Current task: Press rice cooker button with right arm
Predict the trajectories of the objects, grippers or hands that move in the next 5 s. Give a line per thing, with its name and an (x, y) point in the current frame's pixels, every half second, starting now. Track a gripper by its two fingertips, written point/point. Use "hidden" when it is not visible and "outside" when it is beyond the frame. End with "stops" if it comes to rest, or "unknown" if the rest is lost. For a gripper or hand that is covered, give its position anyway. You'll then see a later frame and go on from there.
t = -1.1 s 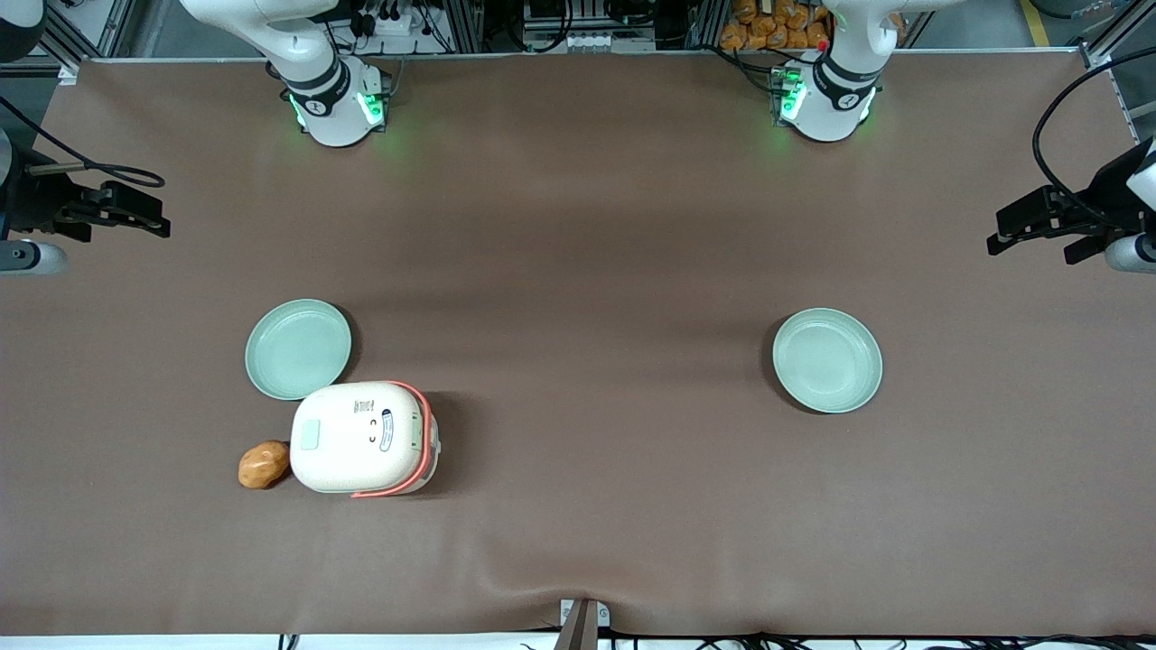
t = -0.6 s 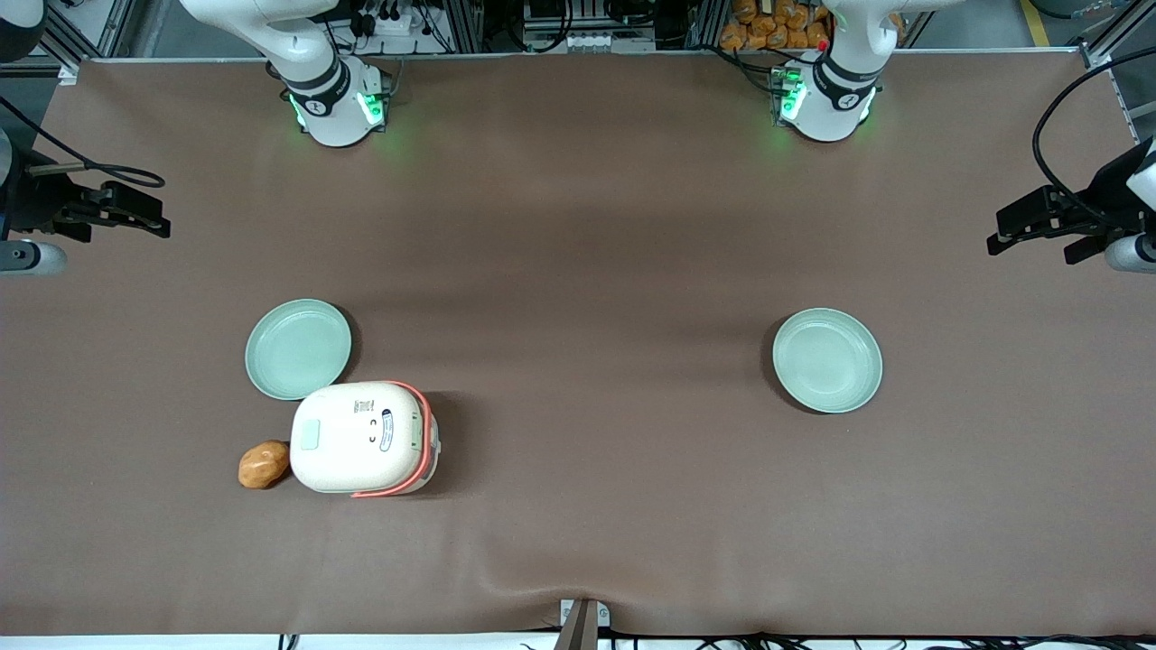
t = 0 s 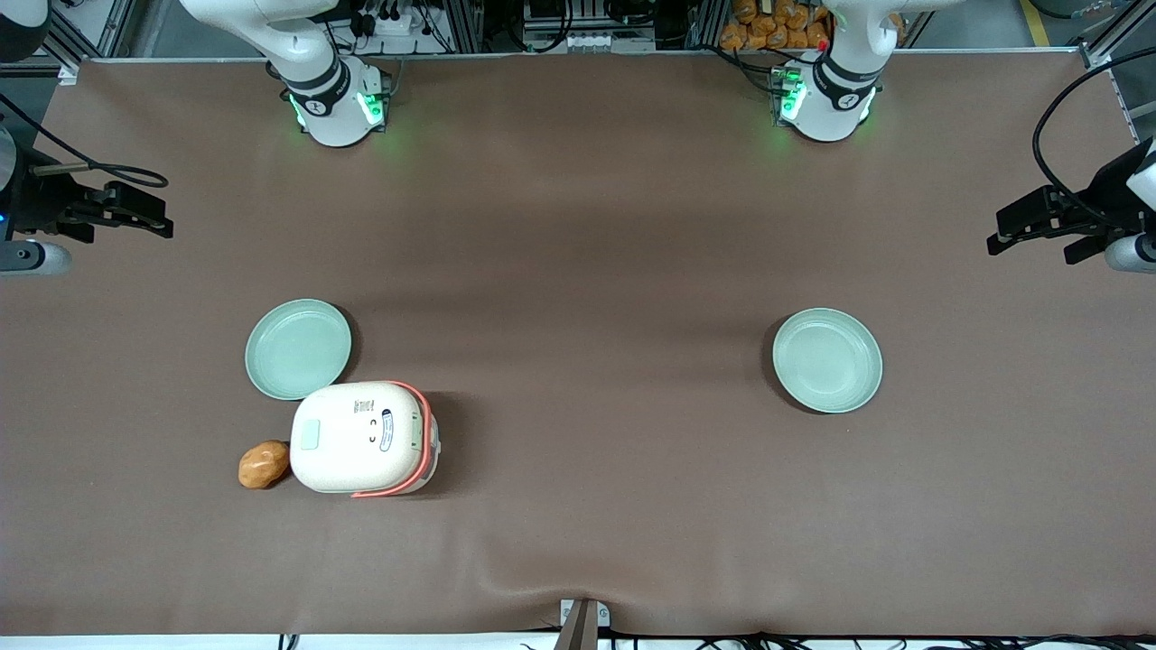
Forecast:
gripper: (99, 237)/(170, 231) (109, 239)/(180, 232) (145, 286)/(216, 275) (227, 346)/(278, 335) (277, 394)/(287, 392) (302, 421)/(302, 421) (307, 441)/(308, 441) stops

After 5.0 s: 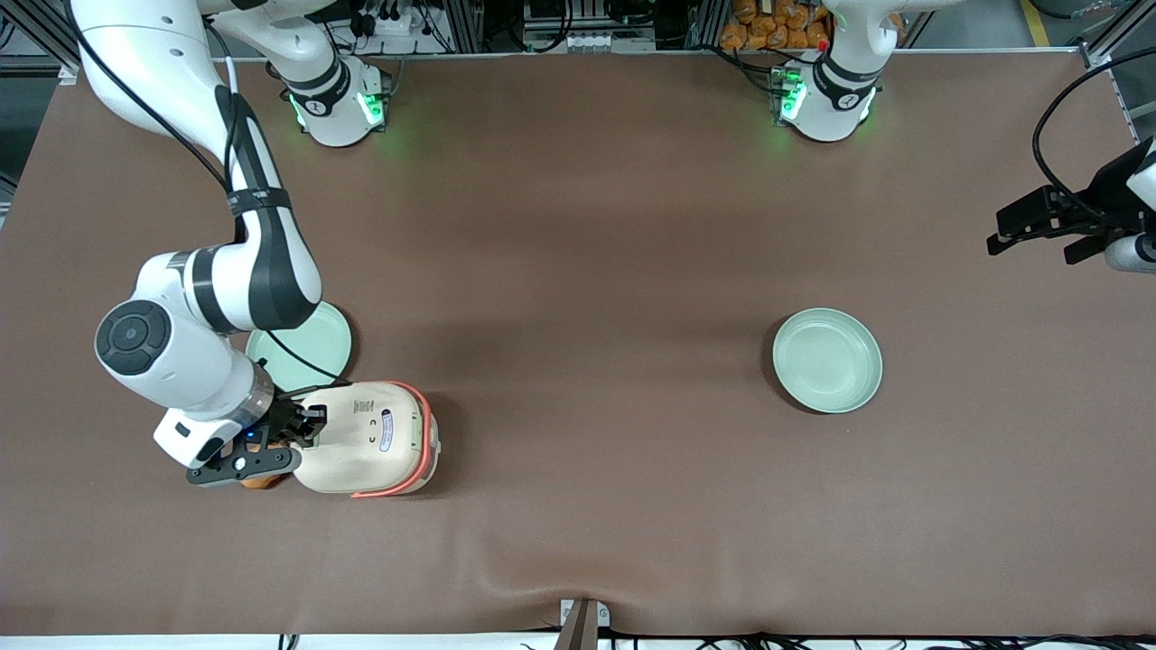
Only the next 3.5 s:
gripper: (309, 441)/(309, 441) (281, 433)/(288, 431) (235, 414)/(288, 402) (190, 319)/(258, 303) (110, 225)/(180, 212) (68, 259)/(140, 248) (76, 243)/(147, 238) (67, 236)/(140, 235)

